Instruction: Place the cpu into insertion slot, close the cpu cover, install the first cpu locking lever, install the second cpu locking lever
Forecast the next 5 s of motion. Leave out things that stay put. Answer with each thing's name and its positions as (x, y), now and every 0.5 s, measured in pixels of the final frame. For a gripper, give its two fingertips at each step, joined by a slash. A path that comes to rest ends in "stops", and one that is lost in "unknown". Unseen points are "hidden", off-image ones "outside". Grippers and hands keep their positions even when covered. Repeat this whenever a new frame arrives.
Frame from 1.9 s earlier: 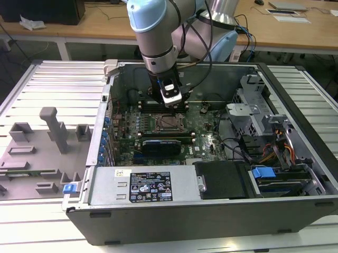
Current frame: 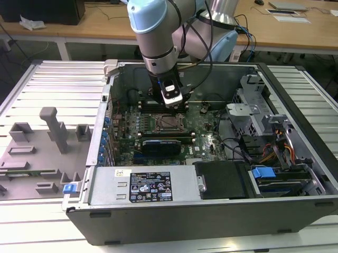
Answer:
gripper: (175, 113)/(174, 113) (175, 112)/(175, 112) (175, 110)/(175, 110) (174, 109)/(174, 109) (170, 109)/(170, 109) (170, 110)/(170, 110) (169, 114)/(169, 114) (169, 117)/(168, 117) (167, 120)/(167, 120) (169, 120)/(169, 120) (170, 119)/(170, 120)

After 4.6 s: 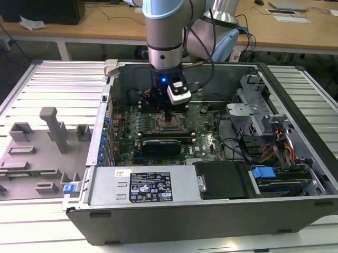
gripper: (170, 120)/(169, 120) (170, 119)/(170, 119) (170, 118)/(170, 118) (171, 114)/(170, 114) (171, 114)/(170, 114) (171, 114)/(170, 114) (171, 114)/(170, 114) (171, 112)/(171, 112) (171, 115)/(171, 115) (172, 120)/(171, 120) (172, 122)/(171, 122)

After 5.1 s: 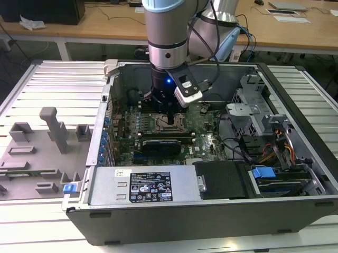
metal cpu locking lever: (172, 126) (171, 128) (169, 129) (167, 130) stops
gripper: (171, 123)/(171, 123) (170, 123)/(170, 123) (168, 126)/(168, 126) (166, 128)/(166, 128) (164, 129)/(163, 129) (160, 130)/(160, 130) (158, 131)/(158, 131) stops

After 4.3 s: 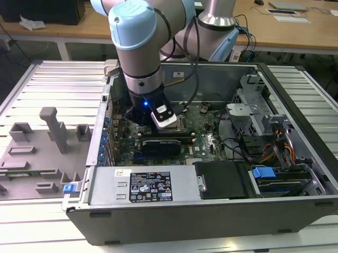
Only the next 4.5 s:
gripper: (156, 132)/(156, 132) (156, 132)/(156, 132) (156, 126)/(156, 126) (156, 122)/(156, 122) (160, 122)/(160, 122) (165, 123)/(165, 123) (170, 122)/(170, 122) (173, 119)/(173, 119) (173, 115)/(173, 115) (173, 114)/(173, 114)

